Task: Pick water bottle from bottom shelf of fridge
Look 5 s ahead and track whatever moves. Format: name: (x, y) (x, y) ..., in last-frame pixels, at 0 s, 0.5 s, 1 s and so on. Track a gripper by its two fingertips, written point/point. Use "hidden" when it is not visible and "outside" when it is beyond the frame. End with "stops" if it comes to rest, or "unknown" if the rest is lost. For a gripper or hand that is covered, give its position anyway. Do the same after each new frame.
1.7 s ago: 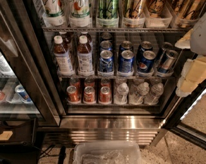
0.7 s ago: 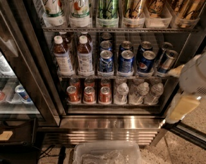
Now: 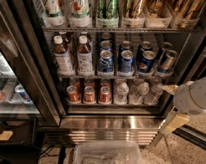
robot gripper: (161, 87)/(162, 132) (163, 90)/(160, 134) (163, 93)/(157, 135) (163, 96)/(154, 135) (162, 97)/(152, 134) (161, 99)/(147, 133) (160, 98)/(141, 128) (159, 96)/(135, 123) (158, 96)/(135, 122) (159, 96)/(133, 119) (160, 98)/(130, 116)

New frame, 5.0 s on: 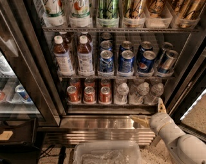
robot gripper: (160, 98)/(130, 116) (159, 98)/(129, 116) (157, 98)/(127, 115) (155, 98)/(127, 113) (153, 98)/(127, 110) (149, 98)/(129, 107) (147, 98)/(128, 105) (147, 97)/(127, 104) (147, 95)/(128, 101) (148, 94)/(128, 99) (148, 93)/(128, 98)

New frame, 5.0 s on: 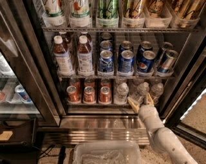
clear water bottle: (139, 93) (140, 93) (139, 93) (139, 92) (139, 93) (138, 93) (138, 94) (139, 95) (140, 97) (141, 97) (143, 98)
clear water bottle: (136, 86) (136, 86) (136, 86) (136, 86) (136, 86) (136, 86) (136, 86) (136, 86) (135, 87) (134, 88) (133, 89)
robot gripper: (148, 93)/(128, 98) (147, 92)/(131, 95) (146, 92)/(132, 94) (146, 92)/(131, 94) (146, 92)/(131, 94) (146, 92)/(131, 95) (146, 93)/(131, 95) (147, 94)/(131, 96) (149, 94)/(132, 99) (152, 94)/(133, 101) (155, 94)/(135, 103)

